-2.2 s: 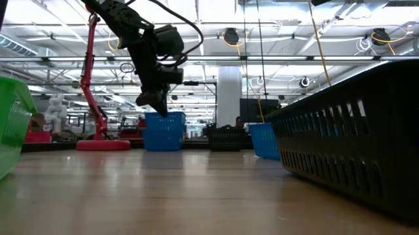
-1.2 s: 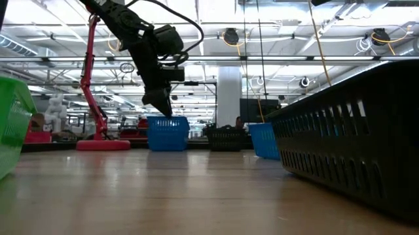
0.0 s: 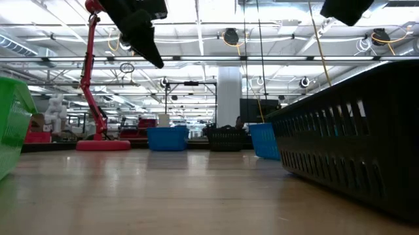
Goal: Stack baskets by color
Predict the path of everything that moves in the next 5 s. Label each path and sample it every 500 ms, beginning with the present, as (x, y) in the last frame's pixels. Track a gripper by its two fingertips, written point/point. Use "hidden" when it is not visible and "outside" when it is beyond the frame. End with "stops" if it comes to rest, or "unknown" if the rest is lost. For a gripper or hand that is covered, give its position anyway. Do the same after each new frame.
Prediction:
black plastic basket: (360, 138) (360, 138) (360, 138) (361, 137) (353, 122) (321, 72) (288, 30) (253, 10) (233, 5) (226, 29) (223, 63)
robot's left gripper: (164, 68)/(164, 66) (165, 64)/(165, 63) (166, 65)/(167, 65) (168, 64)/(168, 64) (168, 64)/(168, 64) (167, 65)/(168, 65) (164, 66)/(165, 65) (158, 70)/(158, 68) (153, 68)/(152, 65) (153, 64)/(152, 61) (153, 64)/(153, 61)
robot's right gripper: outside/(327, 8) outside outside outside outside outside outside outside outside (252, 4)/(252, 4) (237, 51)/(237, 51)

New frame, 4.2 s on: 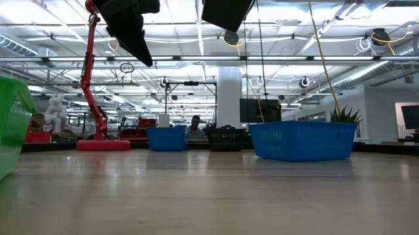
black plastic basket: (228, 5) (225, 40) (222, 75) (221, 103) (223, 116) (225, 123) (225, 129) (226, 135) stops
robot's left gripper: (152, 66)/(152, 63) (153, 64)/(153, 61) (153, 64)/(152, 61) (153, 64)/(152, 61) (156, 62)/(155, 59) (158, 61)/(157, 58) (158, 61)/(157, 58) (158, 61)/(157, 58) (159, 60)/(158, 57) stops
robot's right gripper: outside (247, 17)/(247, 17) (235, 66)/(235, 66) (237, 92)/(237, 92) (241, 106)/(241, 106) (240, 113)/(240, 113) (240, 114)/(240, 111) (234, 108)/(234, 104) (233, 121)/(233, 119) (237, 124)/(237, 124) (237, 116)/(237, 116)

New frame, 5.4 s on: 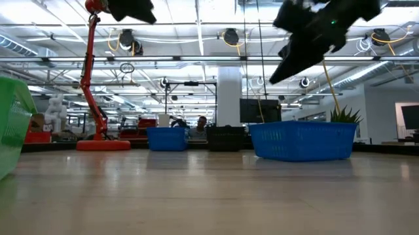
green plastic basket: (8, 127) (8, 127) (8, 127) (9, 127) (18, 122) (49, 90) (140, 70) (182, 57) (197, 52) (201, 51) (202, 52)
robot's left gripper: (156, 22)/(153, 10) outside outside outside outside outside (139, 62)/(139, 62) (177, 52)/(177, 52) (189, 45)/(189, 45) (198, 40)/(197, 40) (207, 33)/(207, 33)
robot's right gripper: (271, 81)/(271, 81) (302, 80)/(302, 80) (299, 74)/(299, 74) (296, 70)/(296, 70) (296, 70)/(296, 70) (285, 56)/(285, 56) outside (215, 12)/(216, 12) (216, 20)/(216, 21) (223, 37)/(223, 37) (224, 38)/(224, 38)

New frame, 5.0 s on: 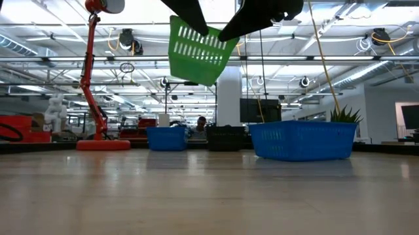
green plastic basket: (202, 52) (209, 62) (225, 74) (247, 57) (263, 46) (270, 72) (273, 93) (276, 107) (279, 121) hidden hidden
robot's left gripper: (207, 33)/(207, 33) (200, 11)/(201, 13) (143, 2)/(146, 2) (118, 49)/(118, 50) (151, 58)/(150, 57) (150, 63)/(149, 61) (150, 64)/(149, 61) (150, 63)/(149, 62) (150, 64)/(148, 63) (156, 61)/(154, 61) (181, 60)/(180, 59)
robot's right gripper: (224, 38)/(224, 38) (230, 47)/(230, 47) (246, 59)/(246, 59) (264, 44)/(264, 43) (277, 34)/(277, 34) (283, 53)/(283, 53) (289, 87)/(289, 87) (292, 99)/(292, 99) (292, 111)/(292, 110) (293, 108)/(292, 105) (285, 78)/(285, 77)

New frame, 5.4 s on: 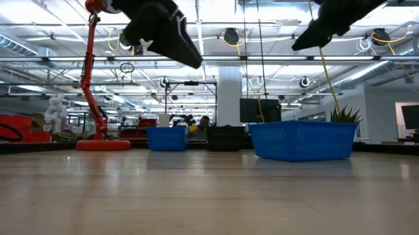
blue plastic basket: (302, 140) (302, 140) (303, 140) (293, 136) (276, 133) (240, 83) (199, 47) (180, 54) (166, 70) (167, 98) (167, 118)
robot's left gripper: (201, 61)/(199, 65) (249, 87)/(242, 98) (259, 116)/(251, 127) (268, 126)/(266, 128) (260, 125)/(259, 125) (224, 62)/(224, 62) (183, 26)/(183, 26) (164, 28)/(164, 29) (158, 52)/(158, 52) (163, 91)/(163, 91) (161, 108)/(161, 108)
robot's right gripper: (295, 41)/(293, 46) (319, 23)/(312, 29) (333, 19)/(324, 25) (333, 16)/(323, 22) (331, 14)/(322, 19) stops

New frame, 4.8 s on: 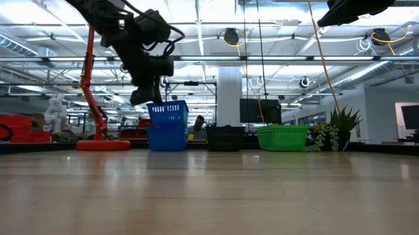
blue plastic basket: (168, 115) (167, 129) (167, 136) stops
robot's left gripper: (163, 103)/(163, 104) (161, 110)/(160, 112) (168, 95)/(169, 101) (181, 55)/(181, 54) (179, 58)/(179, 57) (157, 60)/(157, 60) (128, 66)/(128, 65) (129, 66)/(128, 66) (130, 63)/(129, 63) (129, 63)/(129, 63) (122, 60)/(122, 60)
robot's right gripper: (331, 14)/(322, 19) (331, 14)/(322, 19) (331, 14)/(322, 18) (330, 16)/(329, 16) (340, 41)/(340, 41) (358, 51)/(358, 51) (359, 59)/(359, 59) (355, 47)/(355, 47) (342, 54)/(342, 54) (335, 59)/(335, 59) (335, 59)/(335, 59)

